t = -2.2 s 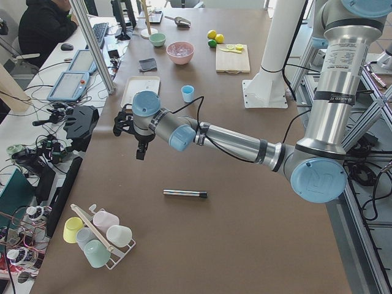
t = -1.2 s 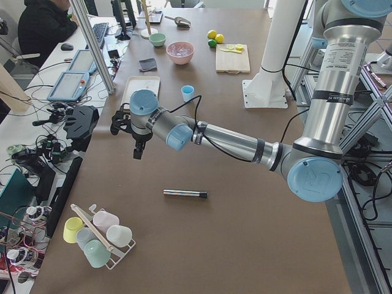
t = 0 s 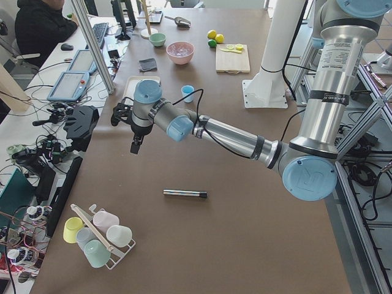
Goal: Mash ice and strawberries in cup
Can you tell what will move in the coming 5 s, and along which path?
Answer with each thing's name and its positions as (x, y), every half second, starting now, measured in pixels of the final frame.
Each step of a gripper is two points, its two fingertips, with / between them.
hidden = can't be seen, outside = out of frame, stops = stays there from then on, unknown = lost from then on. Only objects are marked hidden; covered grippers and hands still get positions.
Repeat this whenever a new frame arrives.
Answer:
robot's left gripper: (135, 151)/(142, 134) (136, 149)/(142, 132) (132, 146)/(139, 129) stops
robot's right gripper: (182, 5)/(182, 0) (177, 21)/(179, 16) (180, 38)/(182, 33) (182, 46)/(184, 40) (182, 50)/(184, 44) (182, 52)/(184, 46) (182, 53)/(184, 47) stops

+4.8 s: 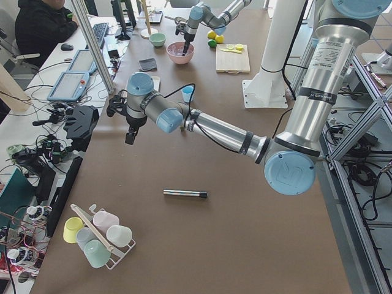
clear ice cube: (183, 54) (183, 54) (183, 53) (183, 52) (184, 55) (185, 60) (187, 69) (190, 79) (188, 83) (187, 87) (186, 87)
robot's right gripper: (183, 55)/(185, 49) (183, 55)/(185, 49) (183, 54)/(184, 50) (182, 52)/(183, 48) (179, 49)/(180, 46) (183, 59)/(186, 55) (191, 74)/(194, 70) (189, 80)/(191, 76) (186, 85)/(188, 81) stops

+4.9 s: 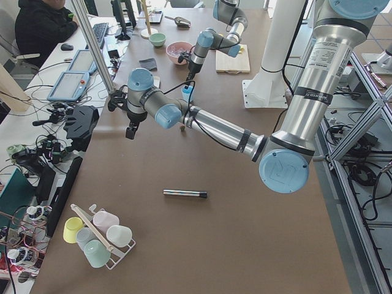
robot's right gripper: (185, 88)/(188, 84) (184, 88)/(189, 81) (182, 76)/(186, 69) (182, 57)/(184, 50) (185, 54)/(186, 48) (184, 48)/(186, 43) (183, 45)/(185, 40) (180, 49)/(181, 43) (177, 52)/(178, 46) (177, 55)/(178, 48) (177, 56)/(178, 50)

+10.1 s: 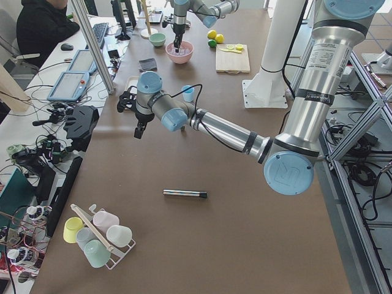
clear ice cube: (177, 51) (178, 65) (179, 79) (183, 85) (187, 87) hidden hidden hidden hidden hidden hidden
robot's left gripper: (139, 137)/(146, 121) (145, 133)/(152, 118) (148, 132)/(155, 117) (149, 131)/(156, 115) (150, 129)/(157, 114) (152, 127)/(159, 112) (165, 116)/(170, 102) (177, 125)/(181, 113) (180, 129)/(184, 117) (178, 129)/(182, 118) (177, 131)/(181, 120)
robot's right gripper: (177, 51)/(178, 50) (181, 67)/(183, 65) (180, 81)/(181, 79) (182, 87)/(183, 85) (187, 88)/(188, 86) (187, 88)/(191, 81) (185, 58)/(188, 52) (183, 35)/(184, 29) (189, 22)/(188, 17) (192, 13)/(190, 9) (191, 8)/(190, 5)

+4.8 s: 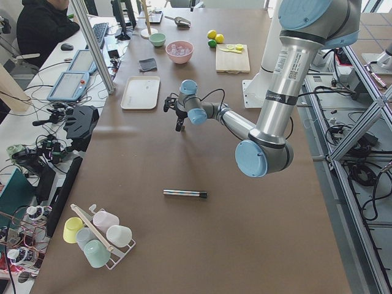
small red strawberry: (183, 129) (183, 128) (183, 128) (183, 127) (182, 119) (182, 111) (183, 100) (185, 90) (186, 83) hidden hidden
robot's left gripper: (178, 131)/(181, 120) (177, 130)/(180, 120) (177, 131)/(180, 122) (179, 129)/(181, 124) (180, 127)/(181, 123) (178, 110)/(180, 107) (178, 87)/(179, 83) (181, 85)/(182, 82) (182, 86)/(184, 81) (174, 98)/(177, 87) (163, 135)/(166, 122)
robot's right gripper: (191, 10)/(190, 6) (189, 7)/(188, 4) (188, 5)/(187, 2) (187, 5)/(187, 2) (187, 5)/(186, 2) (186, 5)/(186, 2) stops

